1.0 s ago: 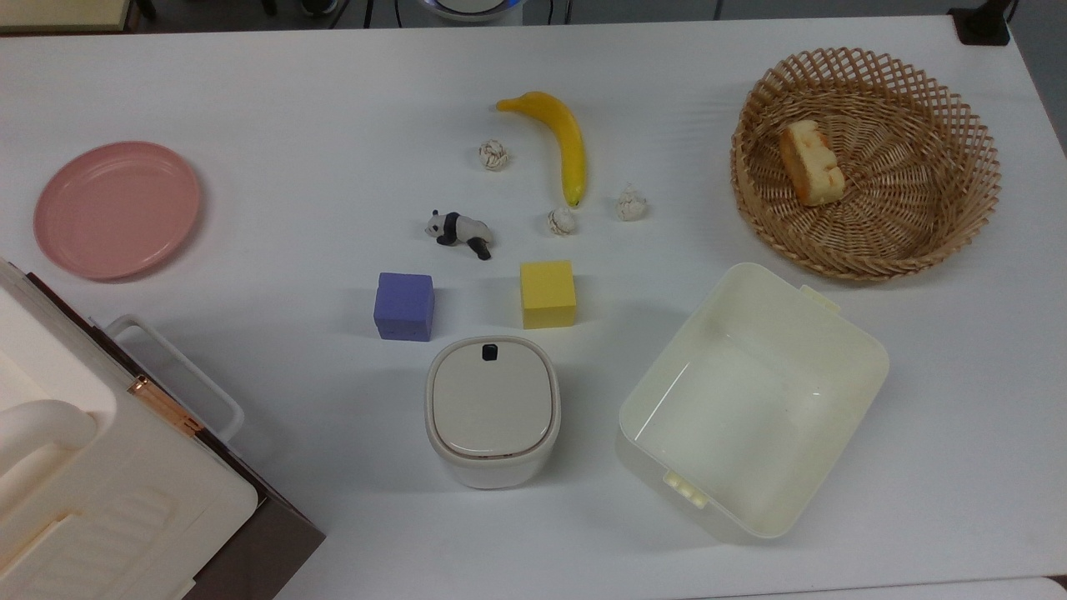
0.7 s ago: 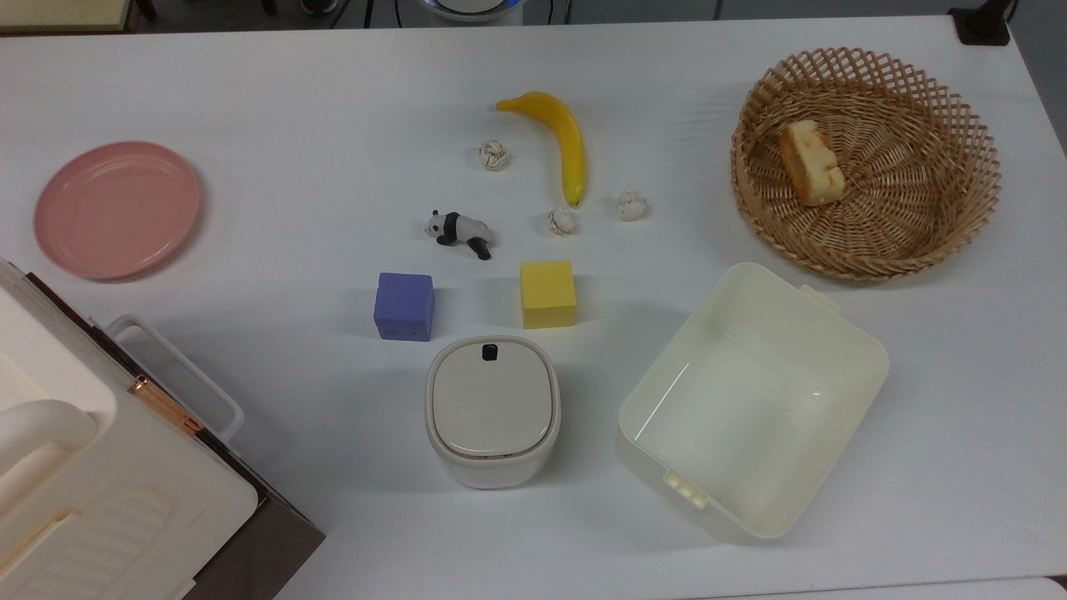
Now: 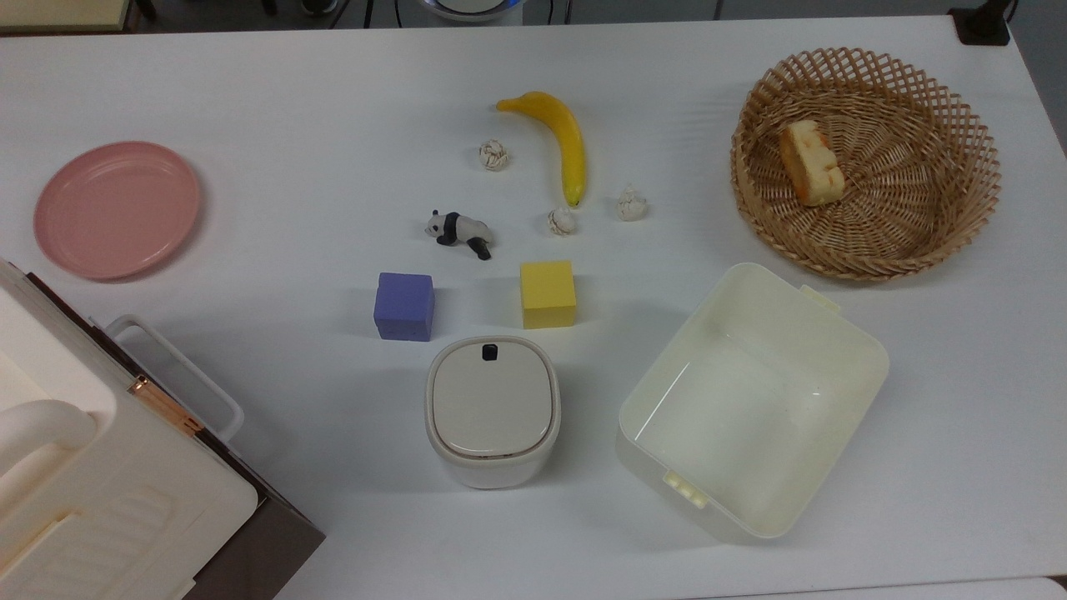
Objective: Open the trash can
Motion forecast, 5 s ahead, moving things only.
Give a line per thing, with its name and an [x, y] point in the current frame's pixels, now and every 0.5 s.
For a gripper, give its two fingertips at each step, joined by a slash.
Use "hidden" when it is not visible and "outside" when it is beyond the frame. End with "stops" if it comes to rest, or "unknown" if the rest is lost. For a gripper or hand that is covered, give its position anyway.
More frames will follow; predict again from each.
gripper: outside/[435, 0] outside/[435, 0] outside/[436, 1] outside/[435, 2] outside/[435, 8] [346, 42]/[437, 49] [355, 51]/[446, 56] [402, 56]/[489, 56] [446, 65]/[463, 65] [457, 117]/[458, 117] [472, 249]/[472, 249]

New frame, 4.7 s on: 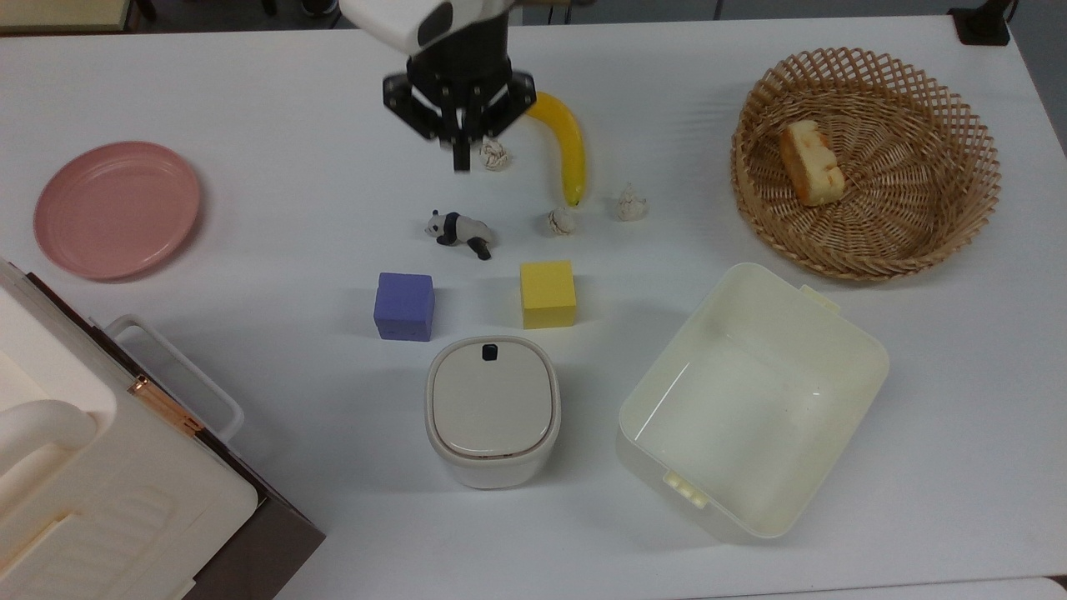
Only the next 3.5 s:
gripper: [461, 167]/[462, 167] [482, 298]/[482, 298] [492, 370]/[493, 370] [494, 382]/[495, 381] [489, 335]/[490, 335] [471, 176]/[471, 176] [446, 94]/[455, 94] [393, 88]/[472, 93]

